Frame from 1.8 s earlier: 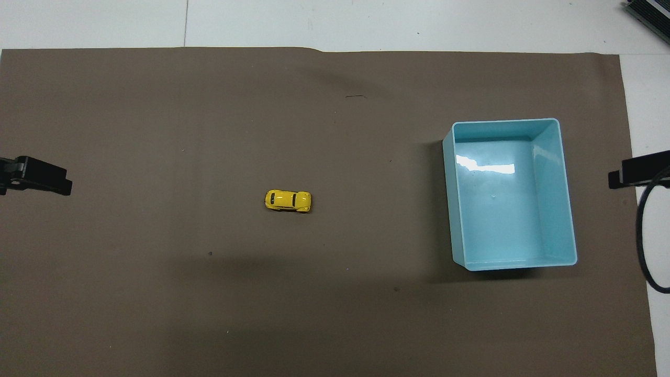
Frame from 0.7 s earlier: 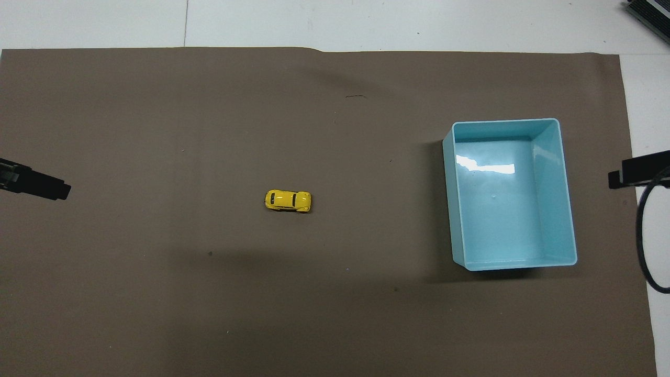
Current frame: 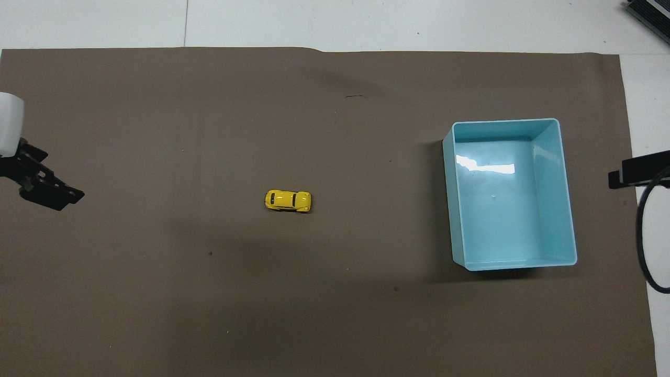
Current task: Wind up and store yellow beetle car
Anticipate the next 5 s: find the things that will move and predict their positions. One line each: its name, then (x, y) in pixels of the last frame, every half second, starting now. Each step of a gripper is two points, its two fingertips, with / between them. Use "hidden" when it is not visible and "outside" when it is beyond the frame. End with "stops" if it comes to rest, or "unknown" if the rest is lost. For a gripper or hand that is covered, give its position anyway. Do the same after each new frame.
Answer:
yellow beetle toy car: (288, 200) (288, 200) (288, 200) (288, 200) (288, 200) (288, 200) (287, 199) (284, 198) (272, 197) (254, 195) (227, 192)
robot's left gripper: (76, 194)/(41, 157) (117, 174)/(101, 128) (171, 174)/(166, 131) (239, 187)/(237, 148) (269, 201)/(268, 163) (283, 217)/(281, 181) (286, 210)/(285, 189) (284, 207)/(283, 190) (270, 205)/(268, 188) (251, 203)/(250, 187) (221, 199)/(221, 182)

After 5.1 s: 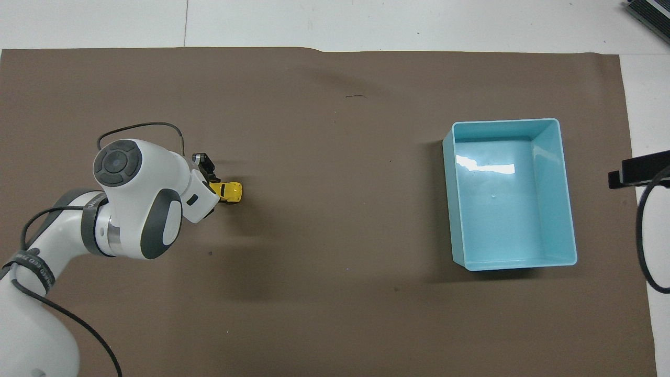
yellow beetle toy car: (220, 192) (211, 191) (259, 194) (368, 197) (419, 198) (425, 198) stops
robot's left gripper: (215, 198)/(215, 181) (204, 200)/(205, 180) (193, 192)/(190, 153) (154, 171)/(122, 142) (108, 162)/(59, 160) (87, 171)/(32, 169) (67, 183)/(8, 181) stops
robot's right gripper: outside/(615, 181) outside/(615, 181) outside/(615, 181) outside/(615, 181) outside/(613, 189) (652, 190)/(593, 204) (598, 205)/(558, 247) (573, 199)/(547, 251) (544, 194)/(529, 247) (510, 192)/(501, 243) (475, 187)/(472, 233)

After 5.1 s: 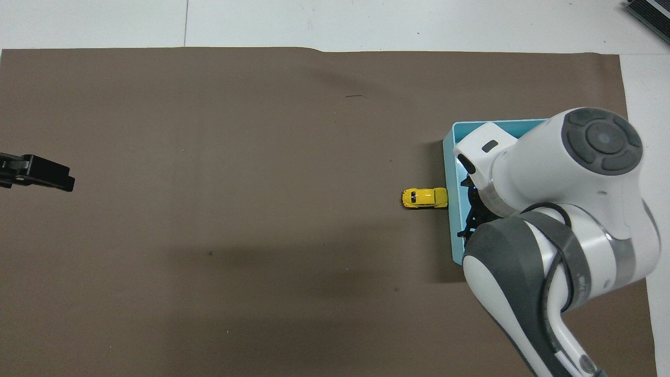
yellow beetle toy car: (425, 198) (425, 198) (425, 198) (425, 198) (423, 197) (419, 195) (415, 187) (447, 183) (485, 189) (499, 198) (498, 199)
robot's right gripper: (466, 186)/(464, 232) (454, 188)/(452, 231) (440, 187)/(440, 226) (431, 182)/(431, 219) (425, 189)/(425, 209) (418, 185)/(418, 202) (414, 177)/(414, 196) (448, 173)/(448, 192) (483, 180)/(484, 199) (497, 190)/(498, 209) (498, 190)/(498, 209)

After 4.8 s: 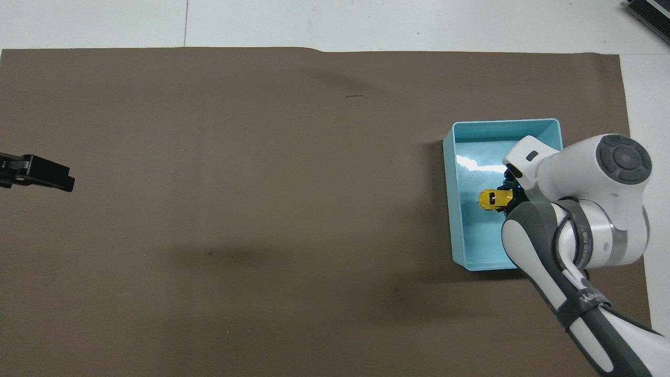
yellow beetle toy car: (502, 199) (493, 200) (487, 203) stops
robot's right gripper: (501, 190)/(502, 208) (492, 191)/(492, 209) (489, 184)/(490, 213) (507, 165)/(502, 204) (541, 158)/(522, 198) (583, 164)/(547, 199) (620, 159)/(567, 176) (639, 162)/(581, 168) (644, 160)/(584, 166) (642, 162)/(582, 165) (649, 162)/(589, 164)

